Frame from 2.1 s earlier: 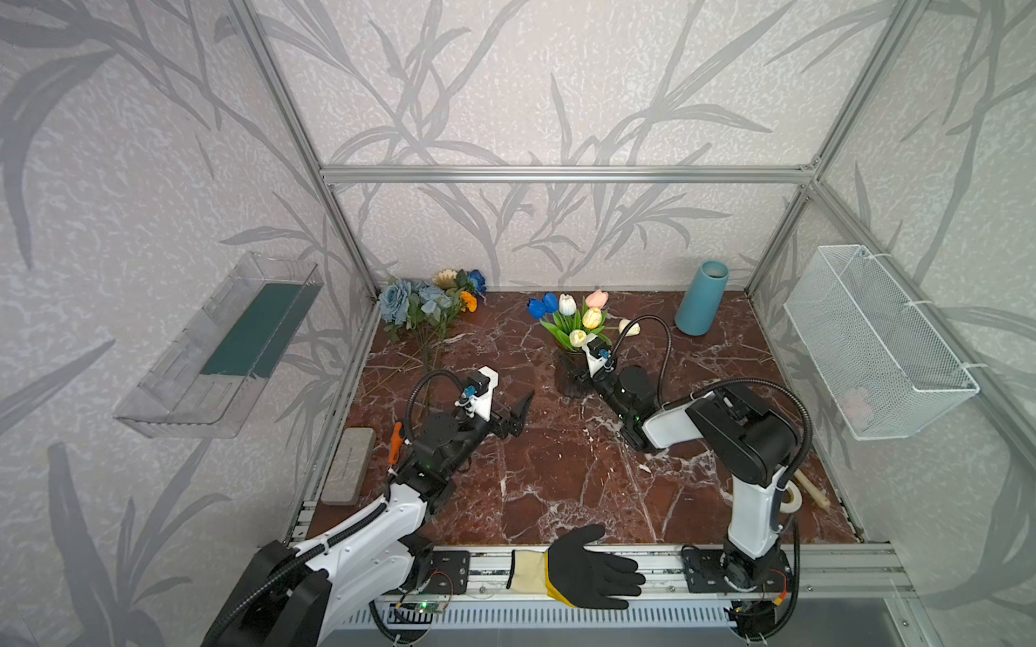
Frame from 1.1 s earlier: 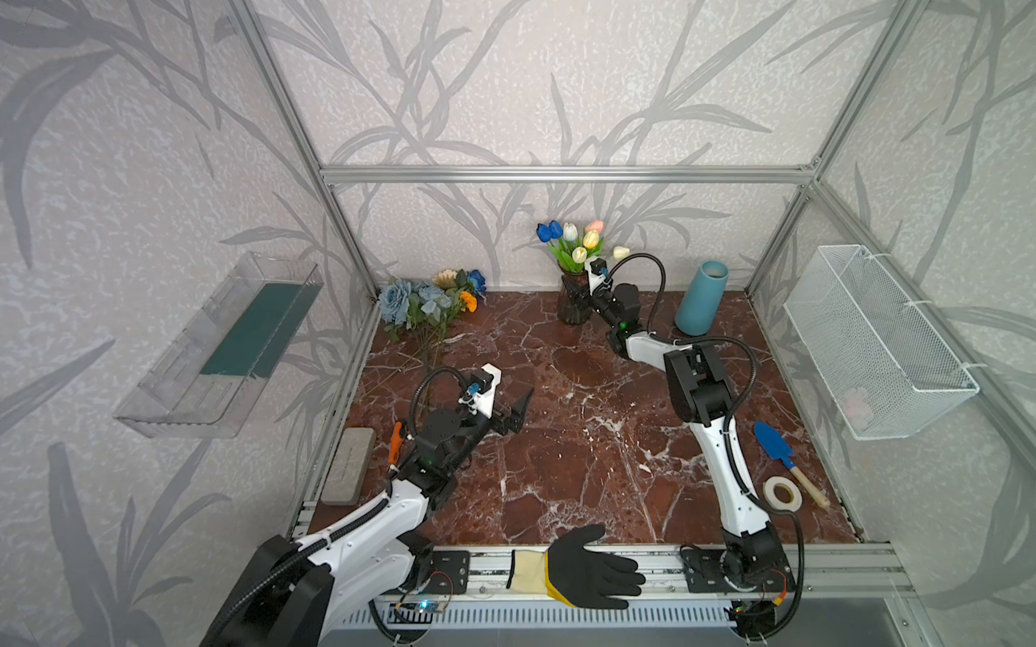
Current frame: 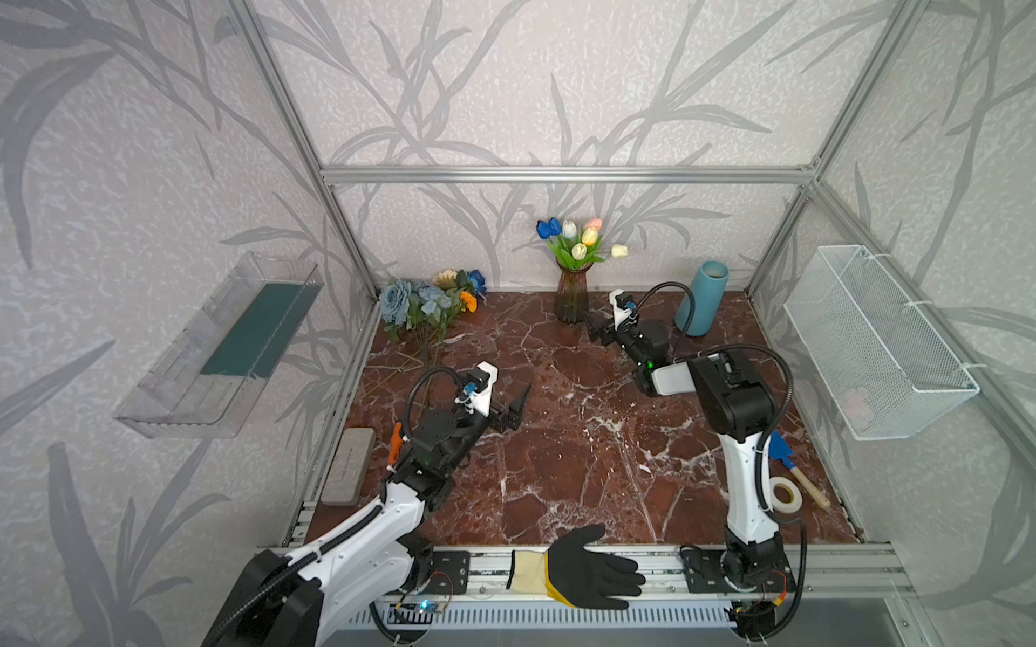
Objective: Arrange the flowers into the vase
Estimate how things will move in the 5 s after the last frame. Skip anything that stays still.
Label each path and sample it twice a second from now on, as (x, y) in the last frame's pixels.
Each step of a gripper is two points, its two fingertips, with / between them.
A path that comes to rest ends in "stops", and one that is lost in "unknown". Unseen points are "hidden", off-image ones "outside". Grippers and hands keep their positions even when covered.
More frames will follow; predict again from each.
teal vase: (701, 298) (701, 298) (701, 298) (701, 298) (701, 298) (701, 298) (667, 329) (594, 379) (577, 390) (579, 383) (580, 382)
left gripper: (531, 383)/(524, 396) (536, 378)/(529, 391) (539, 372)/(533, 385) (539, 372)/(533, 385) (539, 374)/(533, 387) (537, 372)/(531, 385) (506, 357)/(508, 369) (485, 354)/(489, 366) (479, 354)/(484, 364) (470, 340)/(478, 350) (454, 333)/(467, 337)
right gripper: (588, 332)/(594, 315) (714, 306)/(722, 281) (707, 315)/(711, 298) (694, 309)/(696, 286) (691, 301)/(691, 278) (691, 301)/(690, 278) (664, 337)/(656, 315) (588, 385)/(595, 368) (566, 395)/(580, 380) (568, 384)/(585, 372) (581, 369)/(603, 367)

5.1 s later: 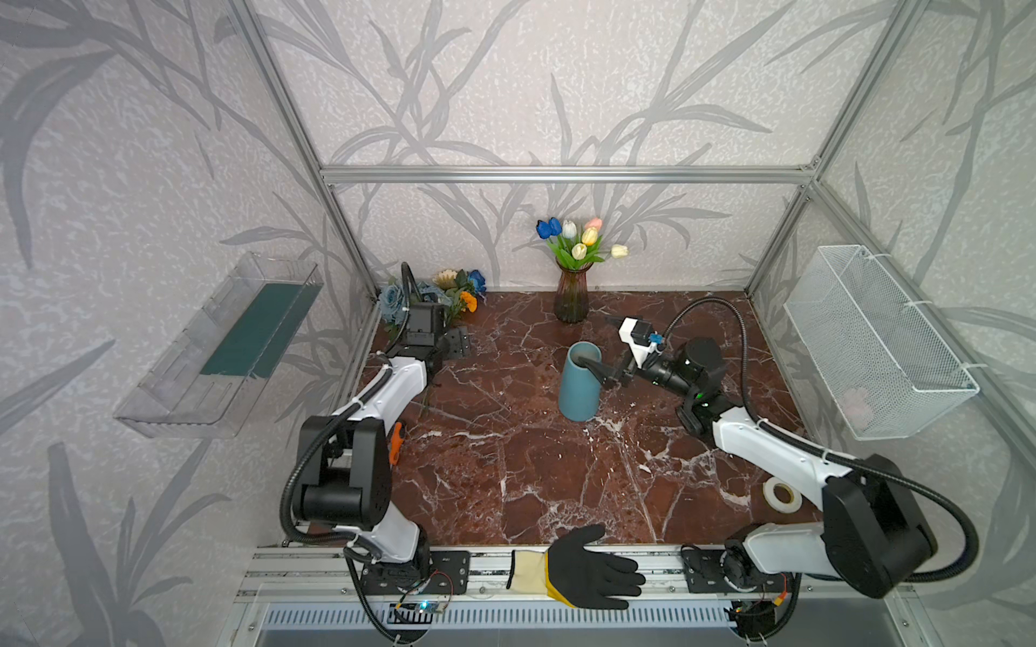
orange flower: (456, 320) (456, 320) (456, 320) (456, 320) (456, 320) (456, 320) (460, 320) (470, 309) (495, 281) (554, 247) (563, 230)
left gripper: (450, 332)/(465, 335) (452, 332)/(469, 333) (450, 339)/(467, 341) (448, 341)/(465, 342) (447, 338)/(465, 340) (445, 332)/(463, 333) (448, 338)/(465, 340) (459, 331)/(466, 333) (481, 314)/(487, 317) (550, 273)/(554, 278) (567, 256)/(570, 260)
right gripper: (584, 366)/(607, 366) (630, 362)/(654, 341) (637, 409)/(660, 387) (649, 413)/(672, 394) stops

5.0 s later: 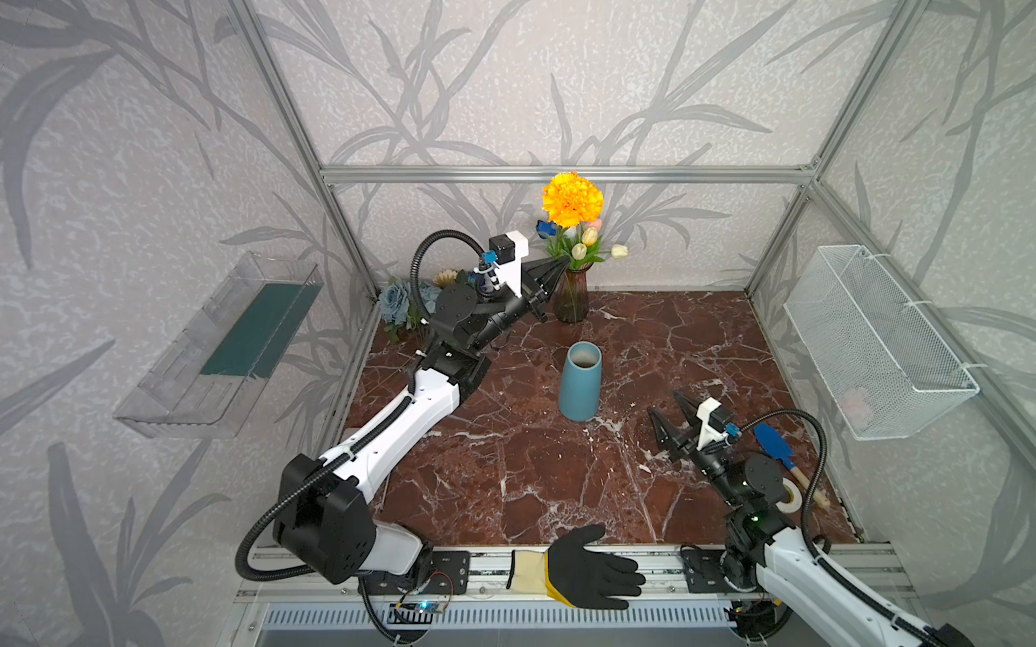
orange flower: (563, 230) (576, 257) (590, 280) (611, 316) (626, 341) stops
left gripper: (567, 256)/(570, 260) (571, 286)/(574, 290) (579, 310)/(582, 314) (589, 330)/(592, 340) (576, 334)/(583, 343) (508, 318)/(523, 319) (445, 323)/(465, 324) (438, 337)/(457, 338) stops

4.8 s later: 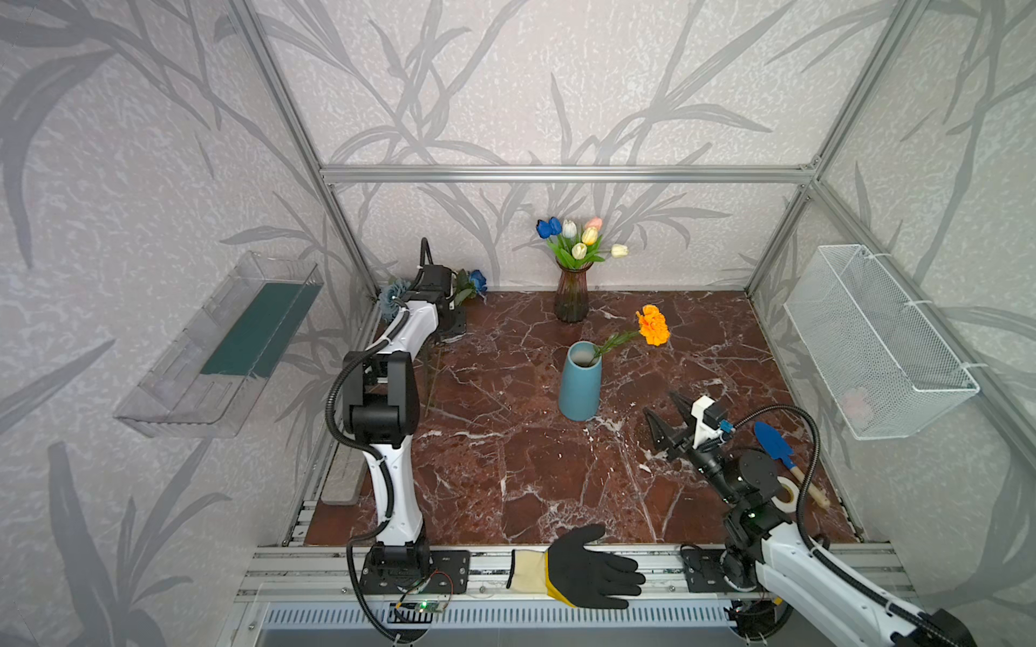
cream sunflower: (440, 314) (440, 314) (447, 307) (460, 266) (489, 226) (548, 220) (570, 220) (582, 199) (600, 238) (625, 280) (628, 295)
left gripper: (445, 332)/(465, 332) (442, 343)/(460, 341) (445, 340)/(452, 340) (462, 319)/(468, 322) (495, 288)/(502, 291) (548, 288)/(553, 293) (567, 289)/(570, 294) (585, 268)/(588, 273) (590, 300)/(593, 305) (592, 331)/(598, 337) (559, 322)/(570, 325)

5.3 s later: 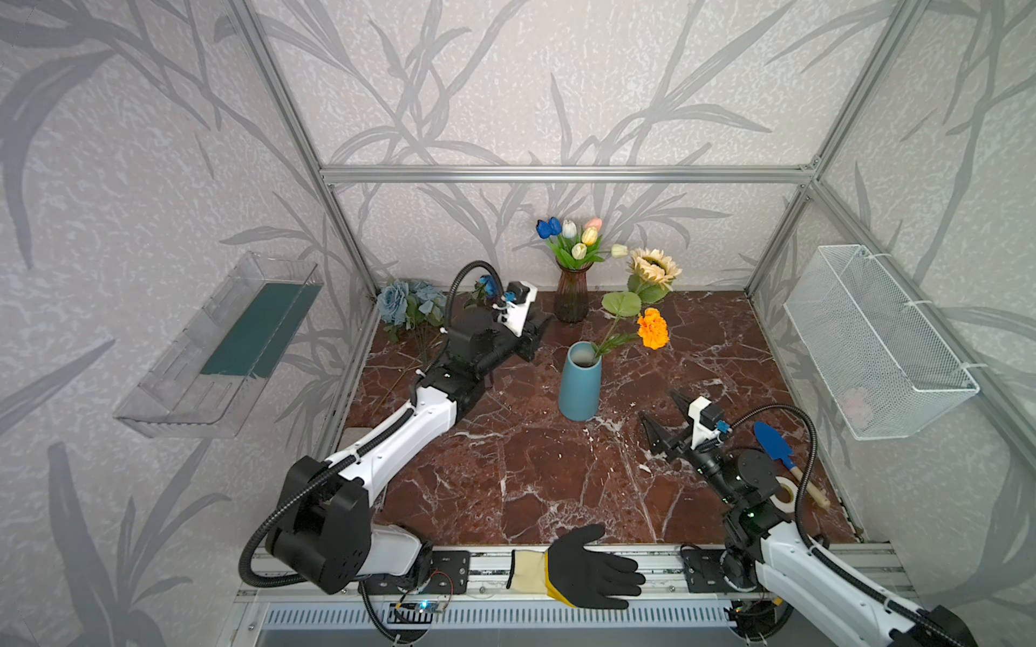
light blue rose bouquet: (413, 317) (413, 317) (413, 317) (412, 315) (407, 304) (428, 274) (484, 259) (550, 261) (588, 263) (591, 283) (585, 307)
left gripper: (539, 317)/(554, 317) (496, 331)/(513, 330) (453, 345)/(473, 344) (419, 355)/(438, 353) (415, 348)/(426, 348) (438, 329)/(447, 330) (497, 321)/(505, 325) (565, 320)/(571, 327) (596, 314)/(601, 320) (589, 327)/(596, 336) (572, 345)/(581, 358)
right gripper: (638, 414)/(670, 391) (634, 419)/(664, 394) (631, 424)/(659, 397) (628, 429)/(654, 400) stops

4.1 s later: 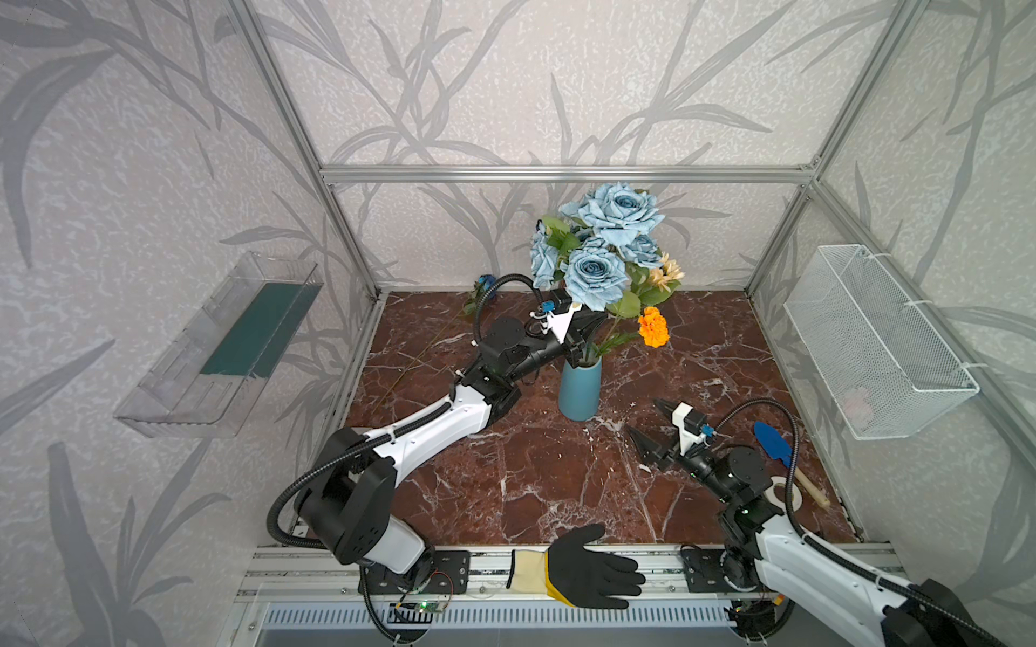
light blue rose bouquet: (596, 264) (589, 288) (583, 312) (580, 327) stops
dark blue rose: (468, 309) (468, 309) (468, 309) (468, 309) (468, 309) (468, 309) (468, 309) (456, 307) (463, 269) (464, 248) (456, 236)
left gripper: (602, 312)/(607, 319) (585, 330)/(593, 340) (569, 348)/(578, 362) (546, 354)/(558, 363) (508, 345)/(522, 342) (460, 345)/(476, 343) (439, 336)/(456, 336) (444, 335)/(452, 335) (453, 306)/(460, 306) (476, 291)/(482, 293) (494, 277)/(500, 280)

